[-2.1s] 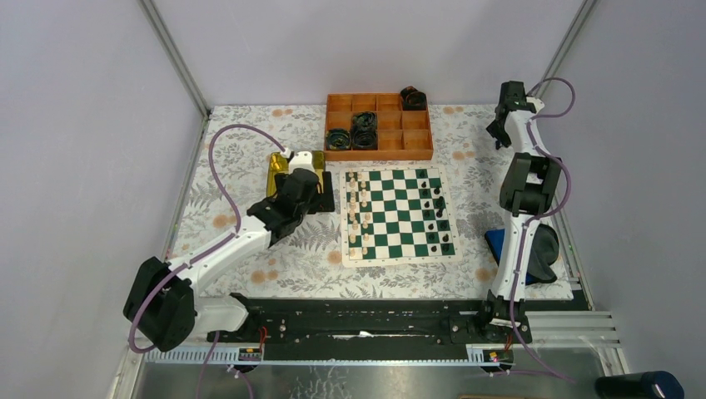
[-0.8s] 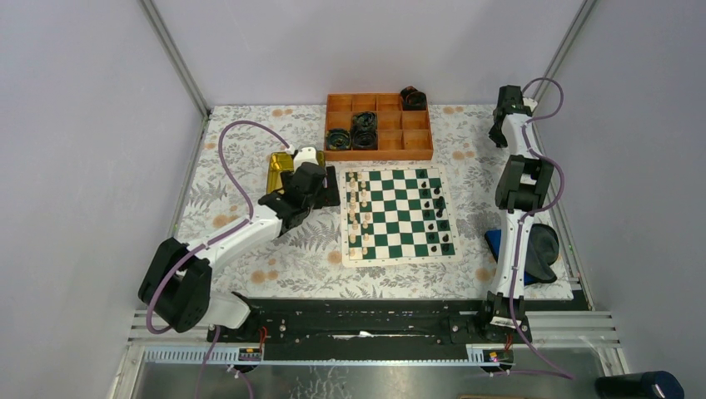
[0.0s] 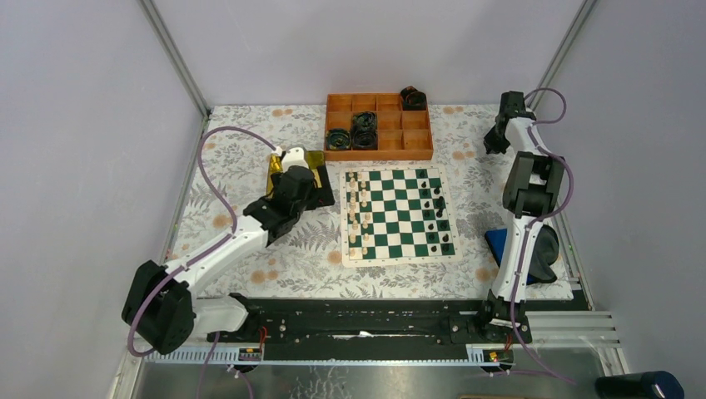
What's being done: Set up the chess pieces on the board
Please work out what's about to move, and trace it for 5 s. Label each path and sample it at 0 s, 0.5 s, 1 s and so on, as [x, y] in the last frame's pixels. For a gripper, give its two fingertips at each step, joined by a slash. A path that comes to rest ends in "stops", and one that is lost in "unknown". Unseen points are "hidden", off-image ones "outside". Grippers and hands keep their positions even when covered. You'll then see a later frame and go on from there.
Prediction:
tall black chess piece: [488, 150] [470, 151] [445, 167] [439, 164] [438, 176] stops
left gripper: [276, 174]/[322, 168] [269, 174]/[317, 166] [272, 173]/[319, 166] [276, 169]/[323, 162] [283, 167]/[331, 162] [287, 167]/[335, 163] [290, 166]/[337, 162] stops
right gripper: [485, 150]/[489, 152] [468, 149]/[470, 152] [443, 165]/[444, 168] [437, 161]/[438, 164] [435, 172]/[436, 176] [434, 177]/[435, 181] [434, 174]/[436, 181] [435, 168]/[437, 178] [436, 159]/[437, 168] [441, 149]/[443, 155] [448, 156]/[451, 160]

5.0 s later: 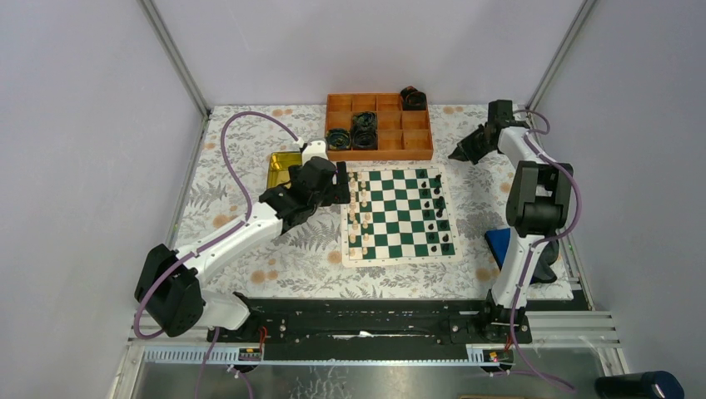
left gripper: [293, 166]/[342, 162] [294, 167]/[343, 163] [296, 168]/[344, 165] [298, 170]/[344, 165] [298, 170]/[345, 165] [299, 171]/[346, 166] [299, 171]/[347, 168] [300, 172]/[347, 168] [297, 167]/[345, 162] [287, 165]/[326, 158] [287, 178]/[313, 173]
right gripper: [448, 155]/[451, 159] [443, 166]/[447, 169] [438, 172]/[441, 175] [435, 173]/[439, 176] [435, 174]/[439, 177] [434, 176]/[438, 178] [432, 177]/[437, 180] [432, 177]/[437, 180] [434, 157]/[440, 161] [435, 133]/[441, 140] [422, 111]/[429, 119]

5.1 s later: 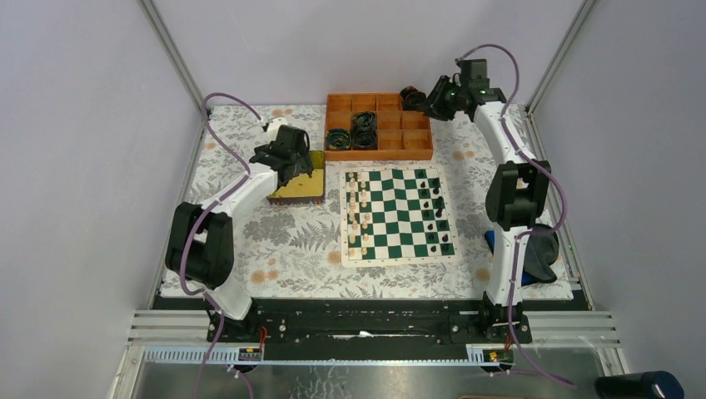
left gripper: [288, 181]/[311, 176] [297, 177]/[311, 176] [302, 181]/[311, 179] [308, 183]/[314, 181] [310, 183]/[314, 182] [306, 175]/[310, 174] [319, 169]/[323, 169] [369, 186]/[373, 186] [402, 201]/[406, 201] [405, 208]/[409, 208] [405, 209]/[412, 211]
right gripper: [419, 107]/[426, 115] [416, 126]/[422, 131] [416, 123]/[422, 130] [416, 123]/[422, 130] [416, 125]/[422, 131] [418, 124]/[424, 130] [428, 127]/[435, 133] [448, 138]/[456, 144] [456, 143]/[463, 150] stops

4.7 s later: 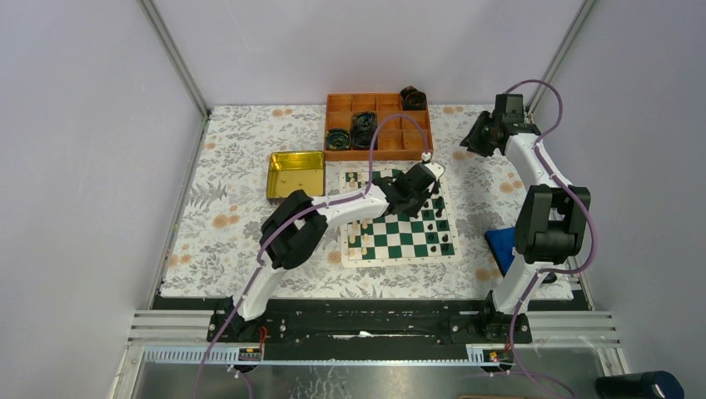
small black chess piece: hidden hidden hidden [408, 206] [408, 206] [408, 206] [408, 206] [408, 206] [408, 206] [408, 206] [409, 188]
left gripper: [406, 212]/[410, 212] [404, 207]/[413, 211] [376, 178]/[408, 181] [347, 159]/[395, 162] [321, 161]/[370, 165] [317, 161]/[368, 164] [314, 160]/[364, 163] [312, 160]/[361, 161] stops
right gripper: [460, 144]/[468, 151] [460, 144]/[468, 151] [440, 150]/[451, 154] [422, 165]/[437, 168] [409, 200]/[427, 201] [405, 205]/[421, 205] [403, 203]/[416, 204] [405, 203]/[412, 204] [406, 203]/[411, 204] [406, 203]/[411, 204] [407, 184]/[412, 185]

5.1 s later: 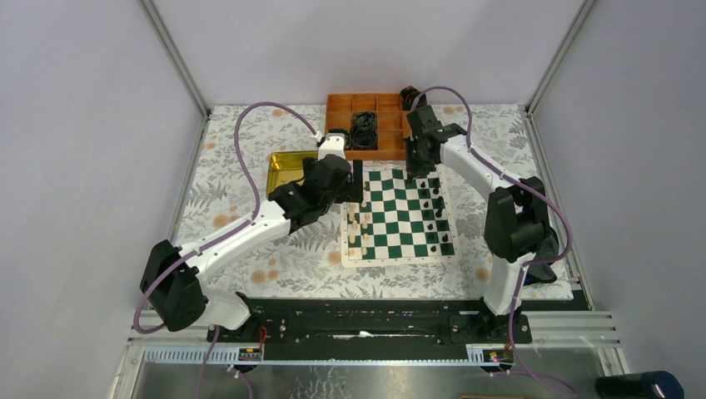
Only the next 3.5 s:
small black chess piece: [409, 181] [428, 165] [430, 169] stops
left gripper: [308, 159]/[357, 160] [303, 157]/[354, 157] [301, 156]/[350, 156] [299, 155]/[349, 155] [300, 155]/[349, 155] [290, 158]/[340, 156] [272, 162]/[324, 158] [260, 165]/[313, 159]
right gripper: [407, 177]/[413, 179] [425, 162]/[431, 163] [428, 166]/[434, 167] [430, 168]/[435, 169] [429, 166]/[438, 167] [430, 166]/[444, 168] [434, 168]/[452, 171] [437, 170]/[458, 173]

